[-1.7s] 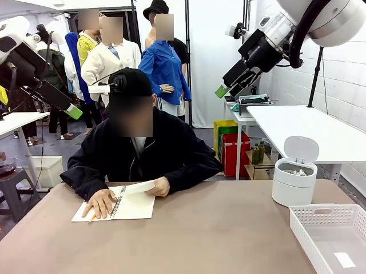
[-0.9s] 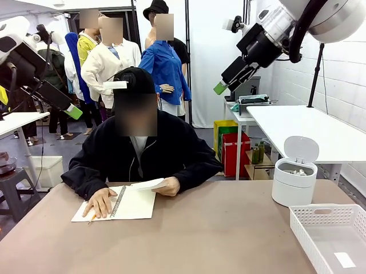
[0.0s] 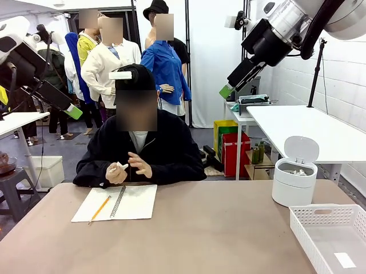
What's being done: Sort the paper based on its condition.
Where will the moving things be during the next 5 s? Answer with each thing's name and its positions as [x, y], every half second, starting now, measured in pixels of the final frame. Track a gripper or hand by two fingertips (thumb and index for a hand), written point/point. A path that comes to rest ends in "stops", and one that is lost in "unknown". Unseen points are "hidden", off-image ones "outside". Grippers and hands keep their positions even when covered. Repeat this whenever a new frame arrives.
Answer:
white notebook page: [118, 169] hidden hidden hidden [230, 214] stops
white notebook page: [134, 201] [134, 201] [134, 201] [134, 201] [134, 201] [134, 201] [134, 202] [126, 202] [119, 201] stops
spiral notebook: [117, 203] [117, 203] [117, 203] [117, 203] [117, 203] [117, 203] [115, 204] [106, 206] [98, 208] stops
orange pencil: [100, 210] [100, 210] [100, 210] [100, 210] [100, 210] [99, 210] [93, 189] [97, 170] [112, 178] [120, 189] [122, 190]
hand on the left: [119, 164]/[123, 170] [123, 158]/[133, 171] [122, 158]/[139, 178] [104, 168]/[116, 190] [99, 174]/[101, 193] [103, 201]/[97, 208] [99, 186]/[93, 193] [101, 167]/[103, 176] [116, 177]/[122, 185] [125, 192]/[130, 199] [127, 193]/[131, 200]
hand on the right: [133, 162]/[128, 153] [129, 158]/[122, 158] [139, 160]/[137, 166] [186, 182]/[191, 189] [199, 198]/[216, 204] [159, 187]/[165, 196] [150, 186]/[147, 197] [143, 187]/[135, 198] [134, 186]/[127, 196] [135, 187]/[128, 197] [136, 187]/[130, 198]
robot's right gripper: [234, 92]/[221, 98] [234, 92]/[222, 97] [234, 92]/[221, 97] [234, 92]/[221, 97] [234, 92]/[221, 97] [234, 92]/[221, 97] [234, 92]/[221, 97] [238, 114]/[224, 120] [249, 159]/[230, 166] [248, 190]/[230, 199] [238, 196]/[220, 206]

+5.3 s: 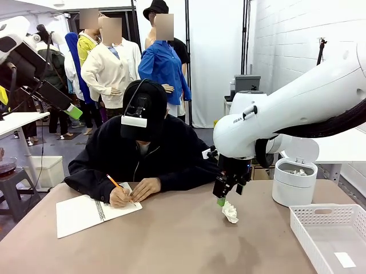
white notebook page: [230, 212] [230, 214] [230, 214] [231, 213] [232, 213] [233, 212] [236, 197] [248, 154] [274, 133] [291, 135] [299, 139]
robot's right gripper: [239, 196]/[221, 207] [241, 207]/[224, 218] [239, 209]/[222, 219] [239, 208]/[222, 219] [235, 213]/[224, 221] [233, 215]/[227, 219] [234, 199]/[227, 202] [246, 150]/[239, 152] [277, 129]/[270, 133] [299, 139]/[291, 141] [299, 139]/[291, 142]

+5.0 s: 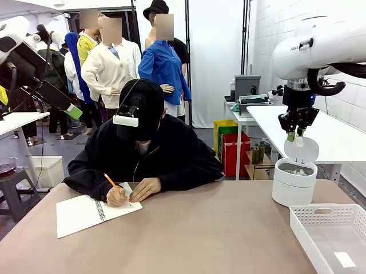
white notebook page: [299, 139] [298, 151] [301, 156] [298, 164] [296, 171] stops
white notebook page: [118, 201] [118, 201] [124, 202] [130, 203] [131, 203] [131, 203] [131, 202] [132, 199] [132, 195] [132, 191] [141, 186]
spiral notebook: [97, 208] [97, 208] [104, 207] [111, 205] stops
orange pencil: [117, 189] [103, 186] [94, 184] [98, 198] hidden hidden hidden hidden hidden hidden hidden
hand on the left: [123, 191]/[126, 199] [108, 191]/[107, 200] [95, 193]/[91, 203] [97, 201]/[94, 213] [100, 205]/[95, 216] [103, 206]/[98, 215] [106, 206]/[100, 215] [110, 203]/[104, 215] stops
hand on the right: [136, 187]/[129, 199] [134, 186]/[126, 196] [134, 183]/[131, 194] [136, 188]/[133, 201] [126, 200]/[124, 214] [119, 207]/[122, 218] [127, 203]/[127, 212] [142, 196]/[135, 205] [140, 193]/[137, 201] [144, 186]/[138, 197] [151, 185]/[147, 194]
robot's right gripper: [299, 139]/[291, 142] [294, 154]/[287, 157] [299, 154]/[293, 158] [300, 153]/[293, 158] [302, 147]/[288, 158] [300, 148]/[285, 159] [301, 147]/[286, 158] [297, 139]/[280, 149] [282, 128]/[268, 136] [243, 115]/[231, 122] [228, 97]/[216, 105]

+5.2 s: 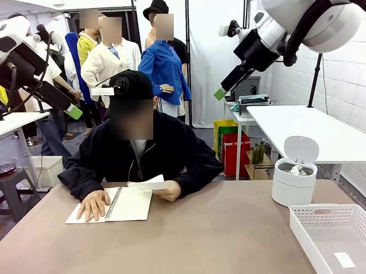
white notebook page: [146, 183] [148, 176] [140, 177] [131, 177] [124, 178] hidden hidden [223, 213] stops
hand on the left: [109, 204]/[103, 216] [105, 188]/[94, 200] [111, 183]/[105, 194] [116, 178]/[116, 189] [120, 174]/[126, 184] [119, 176]/[131, 187] [118, 179]/[136, 190] [120, 178]/[131, 180] [119, 179]/[128, 178] [119, 179]/[126, 177] [106, 196]/[99, 201]
hand on the right: [158, 183]/[152, 192] [164, 182]/[148, 187] [150, 178]/[135, 179] [136, 173]/[122, 171] [126, 170]/[115, 166] [136, 170]/[134, 172] [146, 171]/[152, 178] [186, 193]/[199, 198] [158, 190]/[165, 197] [134, 182]/[134, 189] [139, 194]/[138, 202]

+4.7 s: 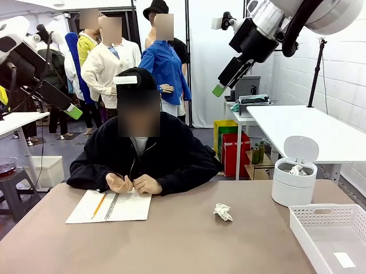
spiral notebook: [112, 205] [111, 205] [105, 206] [97, 208] stops
orange pencil: [99, 206] [99, 201] [101, 181] [116, 186] [118, 192] stops
hand on the left: [120, 179]/[126, 178] [101, 198]/[91, 204] [103, 182]/[101, 189] [121, 185]/[126, 195] [123, 192]/[127, 200] stops
hand on the right: [134, 182]/[135, 189] [141, 196]/[138, 206] [141, 190]/[134, 203] [135, 186]/[128, 199] stops
robot's right gripper: [228, 89]/[215, 96] [227, 92]/[214, 99] [215, 142]/[202, 148] [227, 160]/[213, 170] [230, 183]/[215, 193] [230, 181]/[215, 191] [230, 188]/[216, 198] [226, 199]/[213, 209] [227, 209]/[213, 220] [228, 211]/[214, 223] [227, 212]/[214, 223]

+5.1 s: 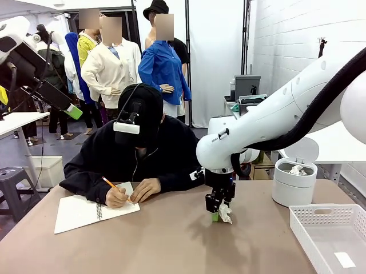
white notebook page: [225, 213] [223, 211] [232, 193] [255, 159] [277, 143] [289, 142] [291, 146] [292, 146] [293, 146] [289, 155] [285, 167]
robot's right gripper: [226, 213]/[215, 222] [221, 216]/[217, 219] [229, 200]/[228, 201] [251, 165]/[249, 166] [275, 146]/[274, 146] [289, 151]/[287, 151] [289, 150]/[287, 150] [291, 153]/[289, 153] [291, 152]/[289, 152] [298, 151]/[283, 151] [303, 147]/[278, 148]

